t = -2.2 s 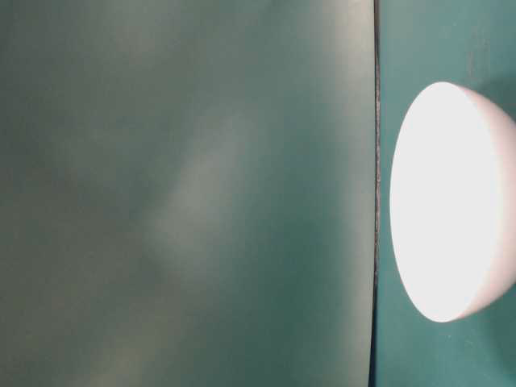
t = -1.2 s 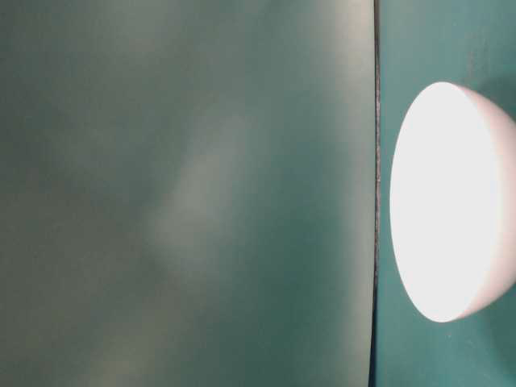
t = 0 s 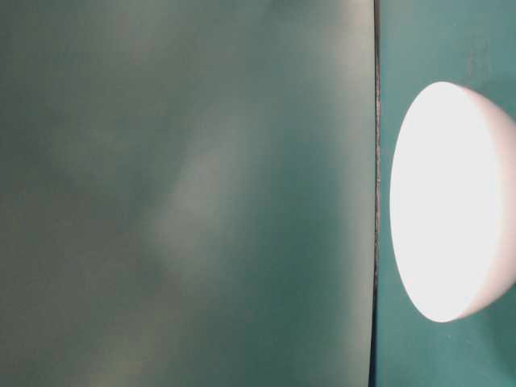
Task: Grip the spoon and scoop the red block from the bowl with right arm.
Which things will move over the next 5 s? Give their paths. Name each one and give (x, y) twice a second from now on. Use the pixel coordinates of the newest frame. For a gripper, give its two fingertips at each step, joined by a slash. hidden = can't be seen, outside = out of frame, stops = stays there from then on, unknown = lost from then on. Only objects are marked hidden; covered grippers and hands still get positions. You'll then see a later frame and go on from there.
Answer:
red plastic spoon: hidden hidden hidden hidden hidden hidden hidden hidden hidden (415, 9) (332, 78)

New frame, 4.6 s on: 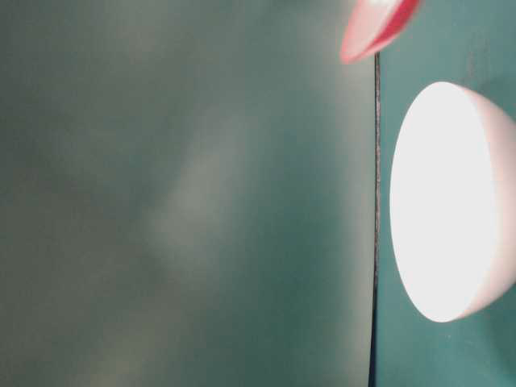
red plastic spoon: (377, 25) (325, 84) (303, 104) hidden hidden hidden hidden hidden hidden hidden hidden

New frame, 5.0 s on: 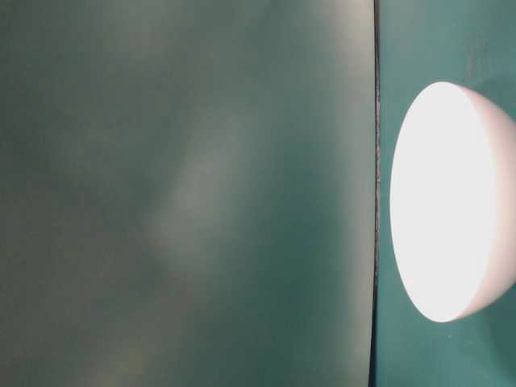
red plastic spoon: hidden hidden hidden hidden (258, 84) (288, 111) (324, 124) (380, 111) (413, 103) (423, 104) (436, 125)
black robot gripper: outside outside outside outside outside outside (274, 66)/(282, 63) (318, 61)/(323, 59) (349, 60)/(353, 58) (366, 65)/(370, 64) (388, 88)/(389, 88)

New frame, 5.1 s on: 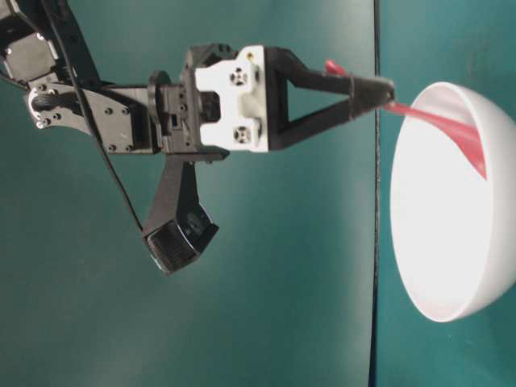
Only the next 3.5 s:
red plastic spoon: (439, 129) (437, 197) (439, 193) (441, 187) (411, 169) (311, 162) (193, 159) (182, 161)
small red block: hidden (472, 270) (473, 264) (473, 258) (434, 235) (323, 228) (195, 224) (184, 226)
black robot gripper: (391, 92)/(393, 92) (390, 153)/(394, 149) (401, 146)/(405, 142) (411, 139)/(414, 135) (385, 112)/(392, 107) (287, 99)/(298, 94) (171, 90)/(187, 86) (160, 93)/(177, 89)

